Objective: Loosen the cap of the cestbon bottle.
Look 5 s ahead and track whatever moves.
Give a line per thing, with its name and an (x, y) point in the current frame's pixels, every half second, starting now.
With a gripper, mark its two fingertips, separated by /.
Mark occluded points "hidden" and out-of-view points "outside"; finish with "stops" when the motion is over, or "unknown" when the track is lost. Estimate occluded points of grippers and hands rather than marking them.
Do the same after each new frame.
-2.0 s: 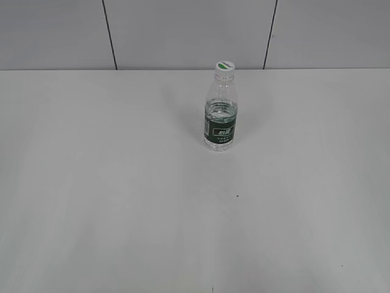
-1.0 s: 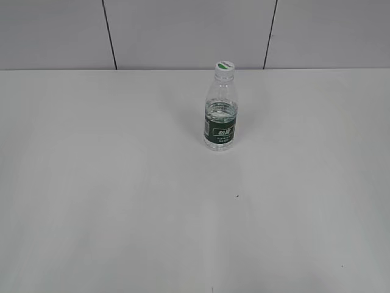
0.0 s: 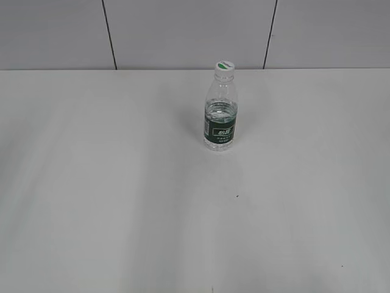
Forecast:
robot's left gripper: outside (15, 16)/(50, 28) (85, 75)/(113, 83) (136, 100)/(158, 112) (157, 114)/(177, 127) (185, 113)/(202, 127) (189, 119)/(209, 136) (208, 122)/(227, 137) (219, 113)/(240, 128) stops

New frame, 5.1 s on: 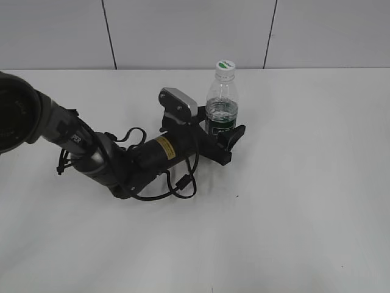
clear water bottle with green label: (222, 108) (222, 108) (223, 109) (208, 108) (183, 106) (197, 130) (218, 157) (217, 157) (217, 156) (215, 155) (211, 153)
white bottle cap with green logo: (225, 67) (226, 68) (227, 68) (211, 66) (185, 61) (202, 87) (225, 115) (225, 115) (225, 115) (221, 115) (213, 113)
robot's left gripper: (221, 113)/(241, 127) (226, 114)/(246, 127) (228, 115)/(242, 124) (227, 109)/(242, 118) (193, 105)/(206, 118) (205, 145)/(212, 164) (225, 164)/(234, 182) (226, 162)/(235, 178) (226, 162)/(235, 178) (223, 163)/(231, 180) (221, 161)/(229, 178)

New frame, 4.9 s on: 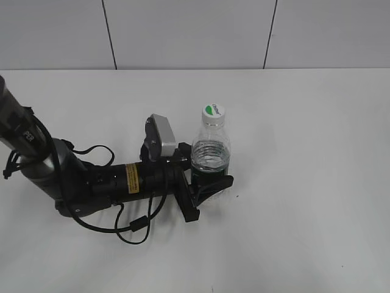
white bottle cap with green logo: (213, 113) (213, 113) (213, 113) (213, 113) (213, 113) (213, 112) (213, 111) (213, 111) (213, 110) (211, 108) (215, 95)
robot's right gripper: outside outside outside (354, 77)/(385, 74) (269, 70)/(300, 60) (212, 103)/(244, 91) (201, 111)/(234, 98) (202, 117)/(229, 107) (206, 117)/(219, 109) (212, 119)/(210, 104) (221, 95)/(210, 78)

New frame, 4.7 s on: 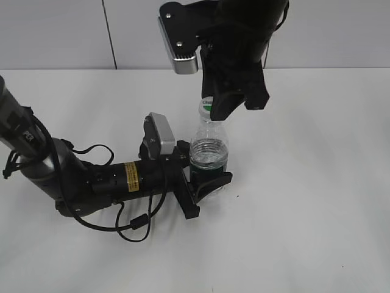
white bottle cap with green logo: (210, 107) (219, 85) (228, 62) (275, 64) (288, 104) (273, 146) (267, 161) stops
robot's left gripper: (219, 158)/(228, 174) (219, 157)/(228, 174) (219, 158)/(228, 175) (220, 158)/(228, 175) (219, 158)/(228, 175) (219, 158)/(228, 175) (219, 158)/(228, 175) (219, 158)/(228, 174) (218, 156)/(228, 173) (215, 154)/(227, 174) (223, 121)/(236, 139)
robot's right gripper: (216, 115)/(208, 99) (220, 82)/(217, 64) (219, 64)/(236, 57) (284, 50)/(301, 44) (280, 113)/(294, 108) (265, 159)/(278, 154) (262, 164)/(274, 159) (259, 168)/(280, 160) (261, 171)/(283, 162) (261, 171)/(283, 162) (264, 161)/(285, 150)

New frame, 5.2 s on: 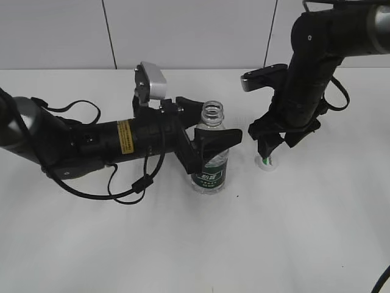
robot's left gripper: (226, 114)/(238, 132) (229, 70)/(243, 83) (154, 42)/(180, 48) (58, 67)/(87, 68) outside/(28, 111) outside/(20, 131) outside/(11, 118) outside outside outside outside
robot's right gripper: (265, 155)/(286, 145) (275, 140)/(298, 129) (304, 125)/(330, 111) (315, 119)/(341, 106) (341, 115)/(370, 107) (365, 115)/outside (369, 118)/outside outside outside outside outside

